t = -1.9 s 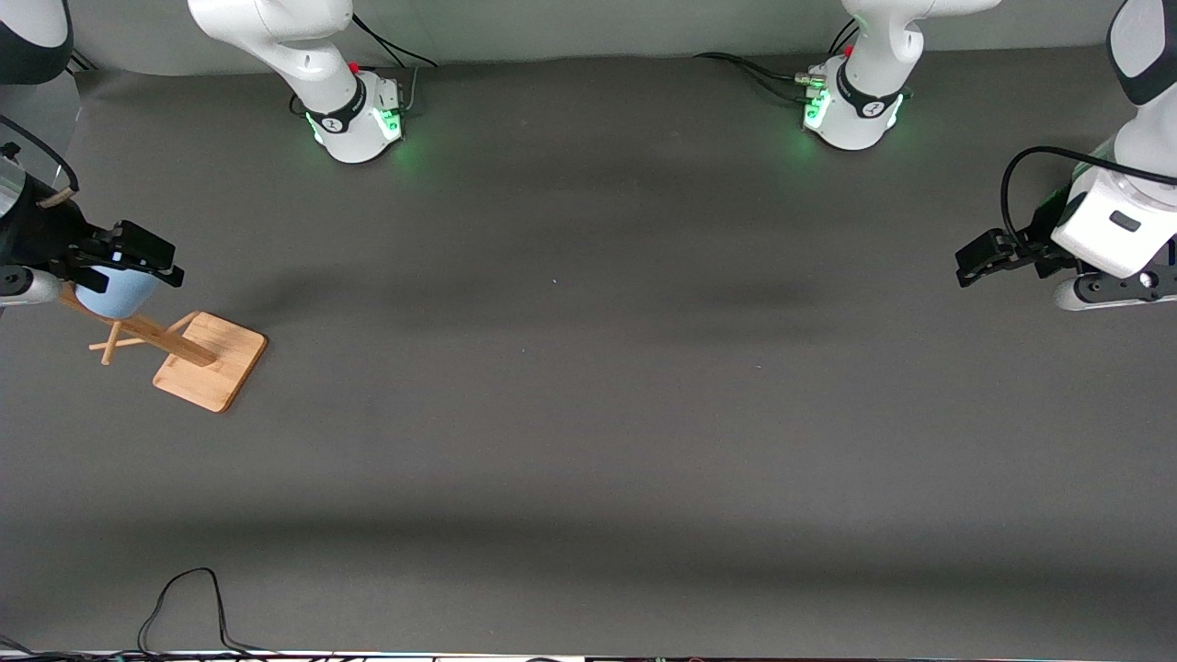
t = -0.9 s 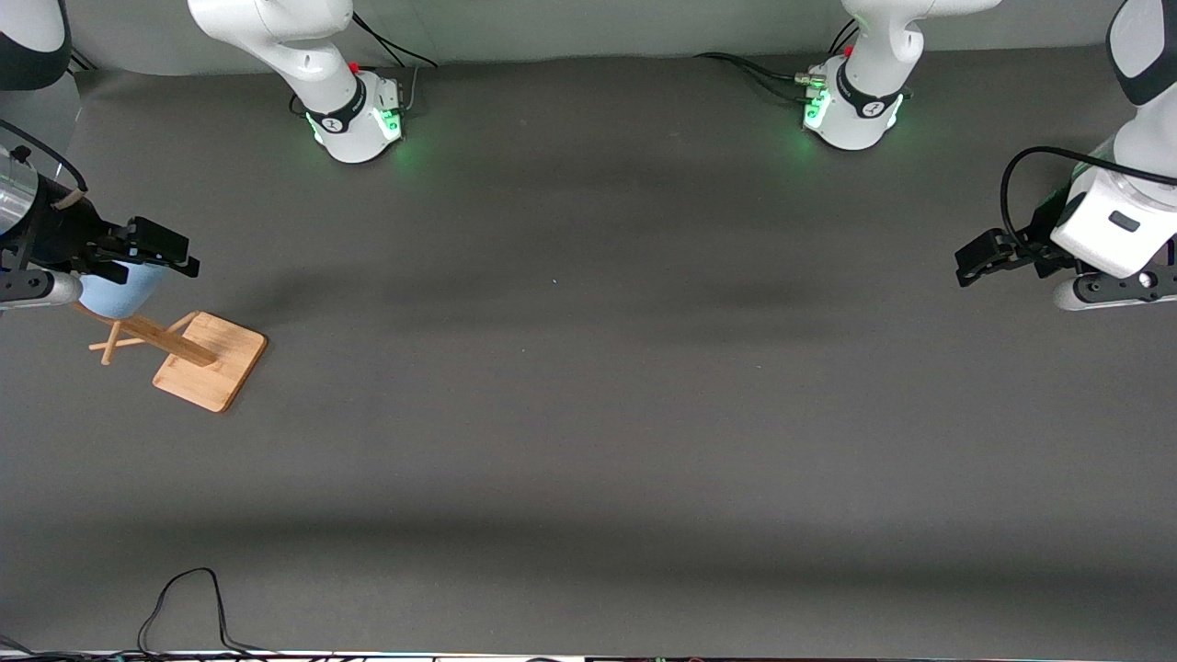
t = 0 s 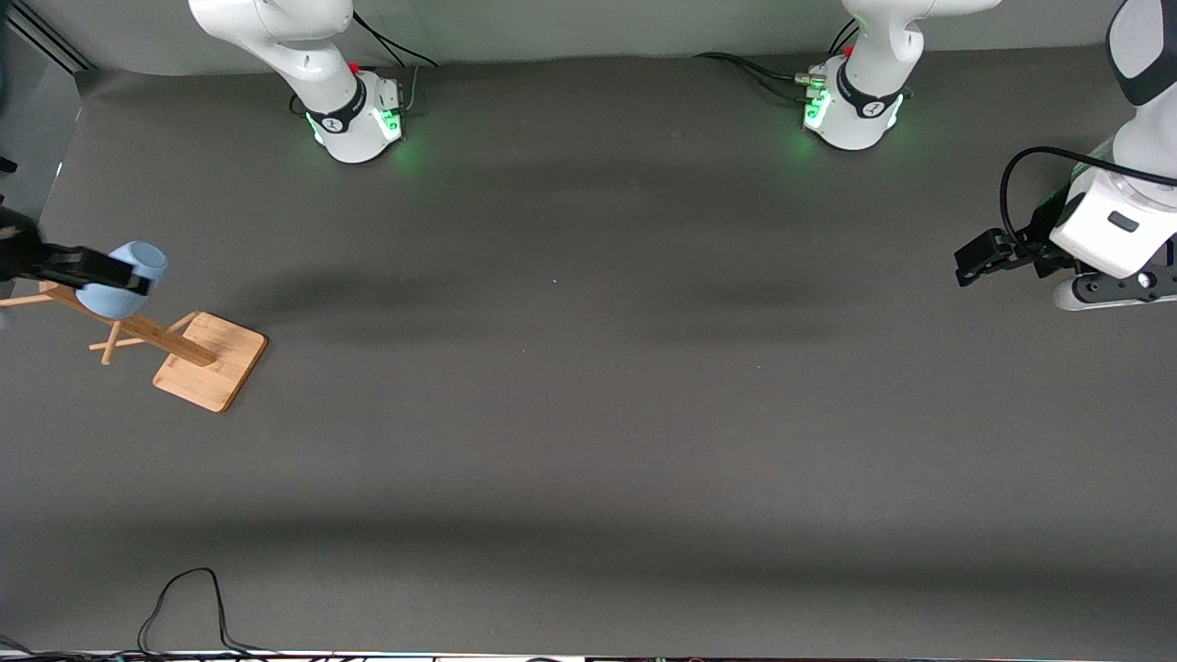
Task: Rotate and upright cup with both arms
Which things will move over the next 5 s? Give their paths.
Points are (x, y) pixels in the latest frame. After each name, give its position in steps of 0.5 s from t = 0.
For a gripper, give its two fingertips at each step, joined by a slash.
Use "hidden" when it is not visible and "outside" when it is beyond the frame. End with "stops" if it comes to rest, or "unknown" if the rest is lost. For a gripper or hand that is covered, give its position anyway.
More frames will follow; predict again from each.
light blue cup: (123, 279) (123, 279) (123, 279) (123, 279) (123, 279) (123, 279) (123, 283) (116, 278) (122, 274) (177, 281) (242, 283)
robot's left gripper: (962, 280)/(1034, 272) (957, 279)/(1030, 272) (955, 277)/(1028, 270) (946, 276)/(1019, 269) (943, 274)/(1016, 268) (943, 274)/(1016, 268) (942, 274)/(1015, 268) (940, 269)/(1013, 264) (940, 268)/(1013, 262) (940, 266)/(1012, 260) (929, 269)/(1001, 264)
robot's right gripper: (88, 282)/(146, 288) (71, 269)/(109, 298) (79, 253)/(107, 288) (89, 234)/(115, 273) (115, 238)/(138, 276) (131, 250)/(152, 288) (140, 258)/(158, 289) (134, 254)/(153, 286) (137, 247)/(156, 282) (192, 253)/(213, 288) (252, 255)/(279, 288)

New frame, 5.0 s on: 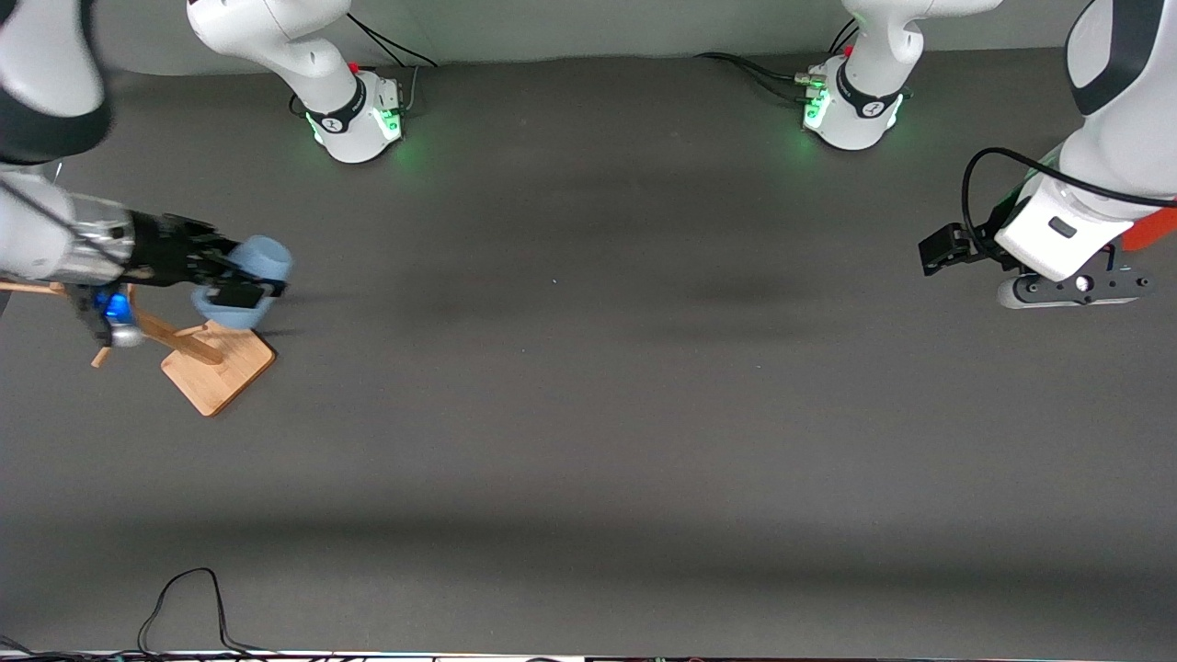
light blue cup: (243, 283) (377, 315) (516, 358) (553, 365) (590, 373) (593, 373) (581, 366) (576, 362) stops
robot's left gripper: (928, 269)/(1000, 264) (925, 271)/(997, 267) (916, 300)/(983, 295) (890, 341)/(952, 336) (818, 377)/(874, 362) (774, 404)/(825, 384) (750, 405)/(795, 381) (651, 418)/(692, 392) (581, 423)/(621, 400) (568, 405)/(611, 391) (582, 391)/(628, 380)
robot's right gripper: (253, 255)/(280, 288) (374, 292)/(415, 313) (516, 342)/(557, 354) (578, 354)/(616, 362) (582, 360)/(619, 366) (567, 370)/(615, 374) (501, 384)/(555, 384) (374, 390)/(432, 385) (239, 351)/(301, 351) (174, 329)/(236, 334) (163, 324)/(223, 331)

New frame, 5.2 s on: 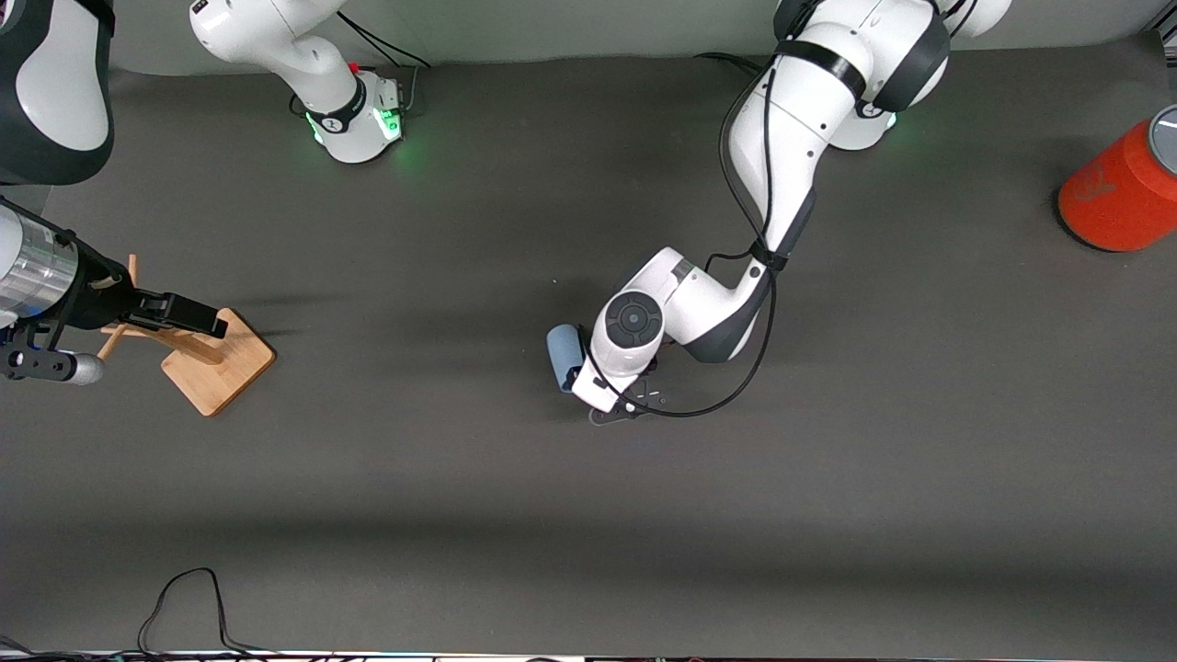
light blue cup: (568, 359) (567, 362) (568, 362) (568, 363) (568, 364) (567, 370) (573, 370) (580, 371) (586, 372) (591, 373) (596, 373)
robot's left gripper: (583, 383)/(629, 372) (586, 386)/(627, 367) (607, 406)/(636, 375) (589, 396)/(613, 358) (572, 373)/(592, 342) (582, 358)/(583, 355) (594, 364)/(596, 361) (594, 364)/(596, 361) (603, 366)/(607, 364) stops
robot's right gripper: (162, 323)/(222, 330) (164, 323)/(224, 330) (168, 323)/(228, 329) (173, 324)/(233, 330) (189, 327)/(250, 332) (188, 327)/(249, 331) (189, 329)/(250, 331) (206, 328)/(268, 329) (205, 330)/(268, 330) (238, 324)/(305, 326) (212, 318)/(281, 322)

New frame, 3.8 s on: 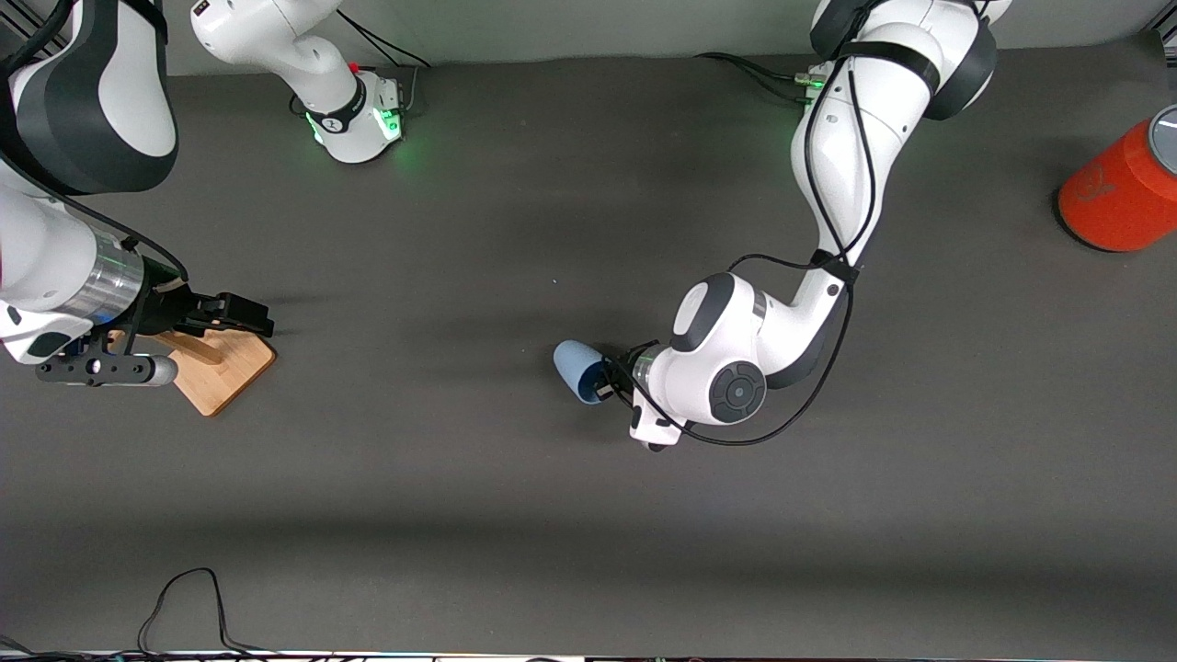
light blue cup: (583, 371) (588, 372) (594, 373) (599, 374) (604, 374) (609, 375) (612, 375) (593, 371) (585, 362) (585, 351) (585, 340)
robot's left gripper: (594, 364)/(596, 361) (606, 366)/(609, 364) (606, 366)/(609, 364) (606, 366)/(610, 364) (619, 368)/(623, 367) (621, 369)/(624, 367) (623, 370)/(626, 369) (627, 380)/(631, 379) (612, 360)/(616, 358) (605, 362)/(609, 360) (603, 340)/(607, 339)
robot's right gripper: (206, 329)/(268, 329) (214, 331)/(278, 331) (231, 321)/(300, 323) (187, 320)/(254, 327) (188, 319)/(255, 327) (167, 315)/(232, 322) (178, 302)/(241, 305) (173, 300)/(235, 304) (177, 301)/(240, 304) stops

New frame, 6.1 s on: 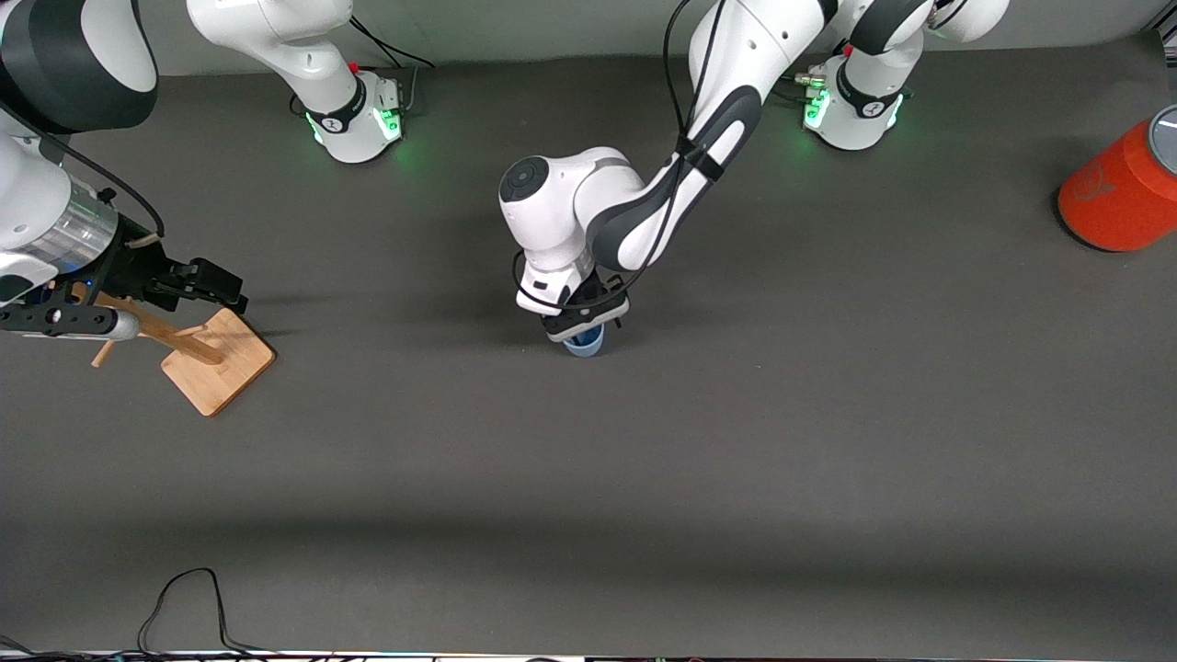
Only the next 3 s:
robot's left gripper: (578, 340)/(614, 324) (600, 359)/(655, 339) (691, 374)/(757, 360) (854, 351)/(934, 352) (922, 313)/(1001, 317) (896, 299)/(971, 305) (902, 279)/(975, 270)

